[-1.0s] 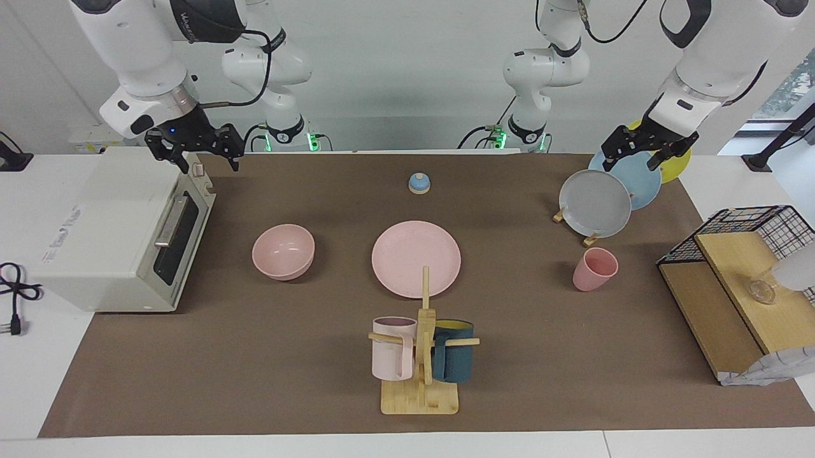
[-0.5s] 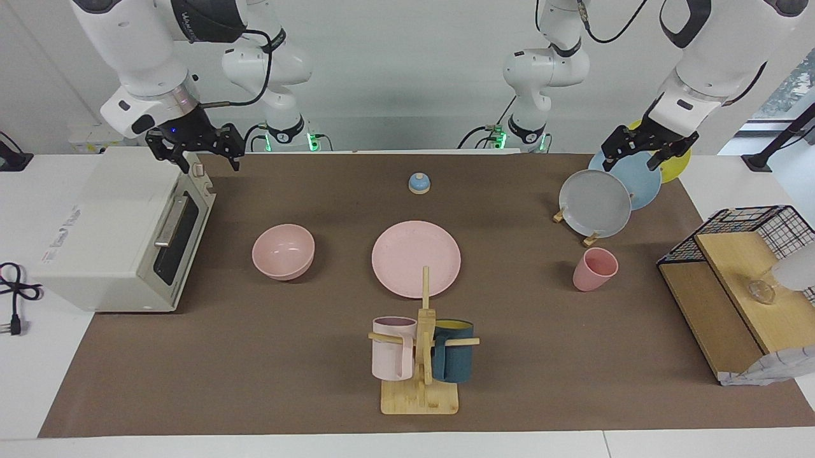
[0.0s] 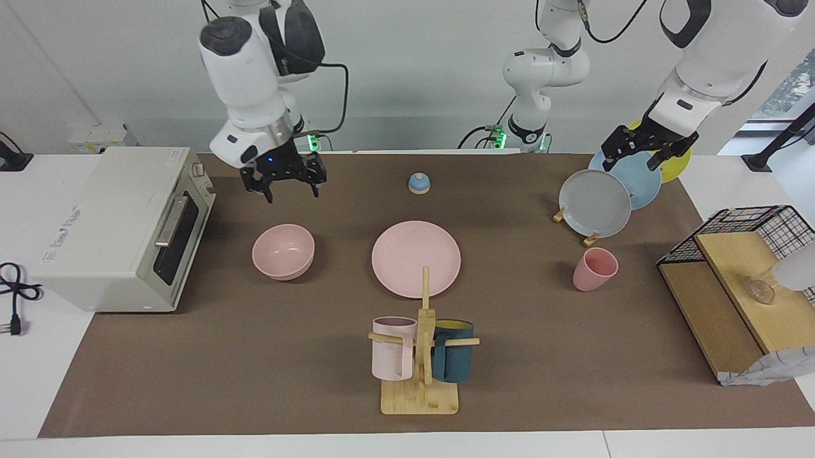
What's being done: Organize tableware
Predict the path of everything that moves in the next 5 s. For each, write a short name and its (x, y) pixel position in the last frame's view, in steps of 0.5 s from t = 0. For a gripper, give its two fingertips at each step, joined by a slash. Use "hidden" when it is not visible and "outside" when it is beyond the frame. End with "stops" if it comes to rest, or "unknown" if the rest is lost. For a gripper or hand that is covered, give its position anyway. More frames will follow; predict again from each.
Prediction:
pink bowl: (283, 252) (283, 252) (283, 252) (286, 249) (370, 222) (416, 236) (413, 242) stops
pink cup without handle: (595, 270) (595, 270) (595, 270) (595, 270) (595, 270) (595, 270) (595, 270) (595, 269) (594, 268) (551, 226) (442, 225)
robot's left gripper: (609, 168)/(650, 167) (607, 168)/(649, 167) (609, 168)/(651, 167) (610, 167)/(651, 166) (608, 188)/(649, 186) (578, 263)/(614, 258) (566, 271)/(598, 263) (568, 270)/(586, 266) (581, 267)/(583, 267) (539, 219)/(542, 219) (422, 225)/(424, 224)
robot's right gripper: (274, 201)/(316, 196) (300, 243)/(336, 241) (304, 247)/(330, 245) (316, 246)/(318, 246) (405, 221)/(407, 221) (446, 238)/(447, 238) (438, 245)/(441, 245) (406, 237)/(434, 240) (278, 184)/(325, 182) (222, 166)/(267, 166) (200, 172)/(247, 169)

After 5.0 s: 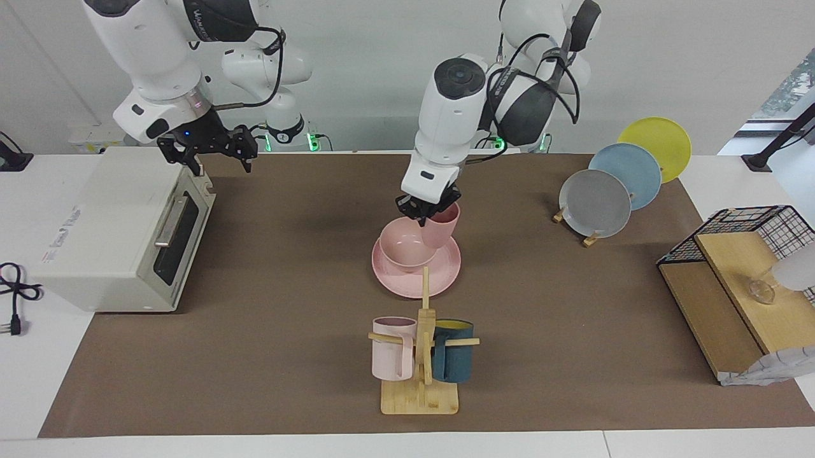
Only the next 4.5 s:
pink cup without handle: (441, 225) (422, 234) (415, 240) stops
robot's left gripper: (421, 225)/(424, 225) (404, 238)/(406, 237) (399, 245)/(401, 244) (395, 250)/(405, 246) (440, 236)/(474, 223) (575, 188)/(611, 178) (609, 173)/(647, 168) (614, 165)/(654, 159) (605, 167)/(646, 163) unknown
robot's right gripper: (200, 172)/(247, 169) (203, 175)/(251, 172) (201, 176)/(249, 174) (201, 175)/(248, 172) (203, 168)/(249, 165) (201, 167)/(248, 165) (196, 170)/(243, 168) (196, 170)/(243, 168) (180, 166)/(227, 167) unknown

